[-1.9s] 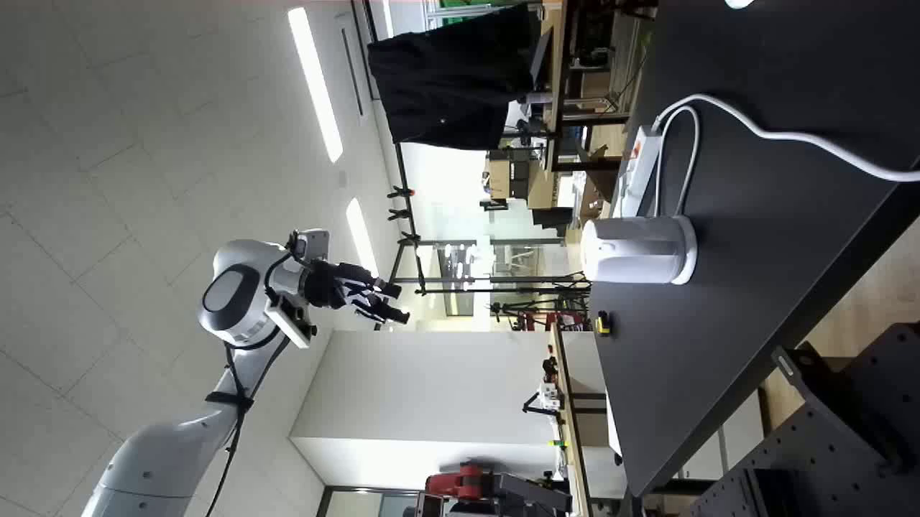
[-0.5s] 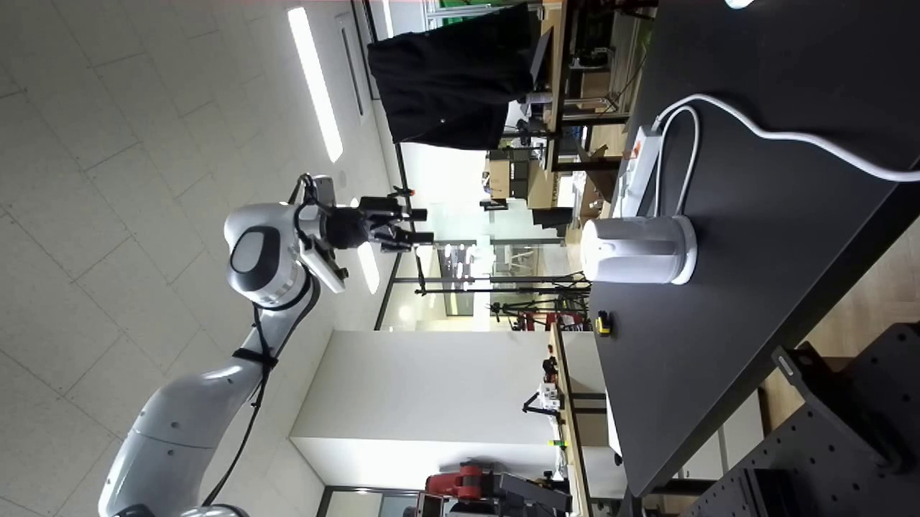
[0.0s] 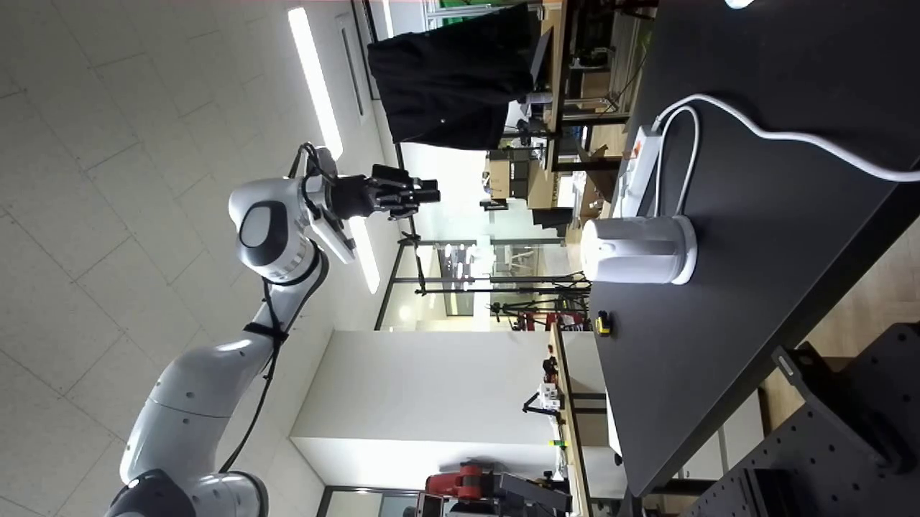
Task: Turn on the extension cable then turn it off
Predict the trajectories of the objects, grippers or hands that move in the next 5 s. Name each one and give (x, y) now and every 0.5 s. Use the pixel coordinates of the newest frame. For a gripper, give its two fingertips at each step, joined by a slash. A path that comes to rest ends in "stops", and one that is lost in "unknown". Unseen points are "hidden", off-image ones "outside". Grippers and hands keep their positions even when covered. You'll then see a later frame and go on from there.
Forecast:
gripper: (437, 184)/(440, 194) (436, 184)/(439, 195) (445, 180)/(446, 183) (497, 132)/(497, 132) (531, 123)/(531, 123) (528, 121)/(528, 121) (536, 124)/(536, 124) (564, 132)/(564, 132) (600, 129)/(599, 129) (619, 140)/(619, 141) (620, 140)/(620, 140)

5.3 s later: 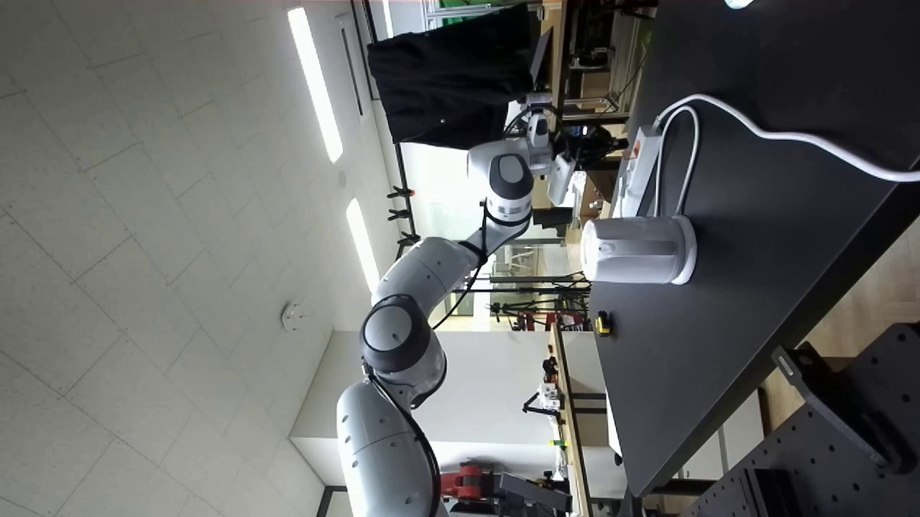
gripper: (628, 142)/(628, 143) (630, 144)/(630, 145) (635, 142)/(635, 142) (639, 142)/(639, 142) (639, 143)/(639, 143) (641, 140)/(640, 140) (645, 144)/(645, 144) (651, 151)/(651, 151) stops

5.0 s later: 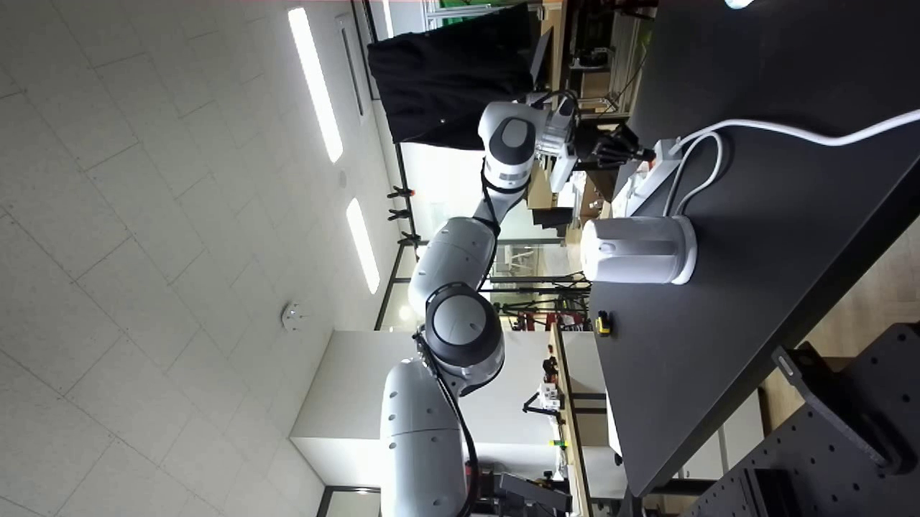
gripper: (656, 156)/(656, 156) (656, 155)/(656, 155) (656, 155)/(656, 156) (656, 155)/(655, 155) (653, 146)/(653, 147) (651, 145)/(651, 145) (634, 143)/(634, 143) (637, 145)/(637, 145) (654, 149)/(654, 150) (647, 144)/(647, 145) (638, 140)/(638, 140)

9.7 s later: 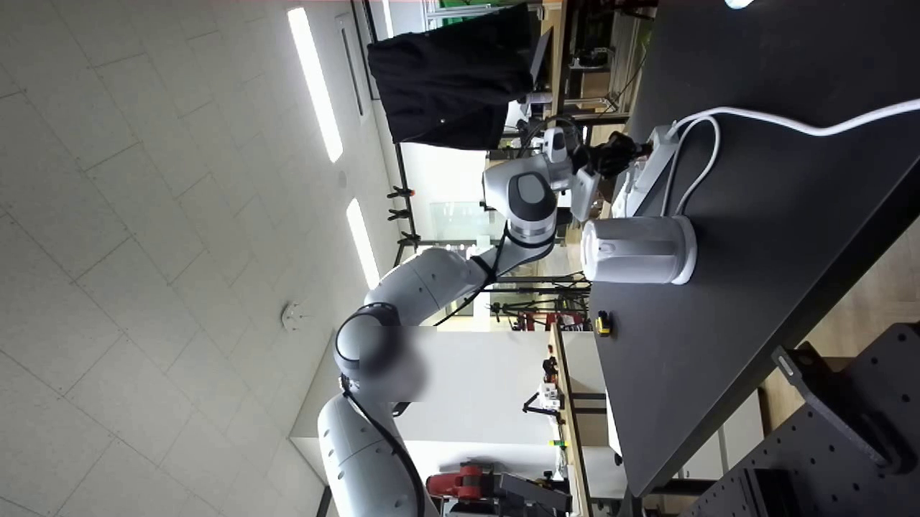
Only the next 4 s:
gripper: (651, 147)/(651, 147) (651, 146)/(651, 146) (652, 145)/(652, 146) (653, 146)/(653, 146) (653, 146)/(653, 146) (630, 129)/(630, 129) (629, 105)/(625, 114) (647, 107)/(638, 132) (621, 107)/(612, 139)

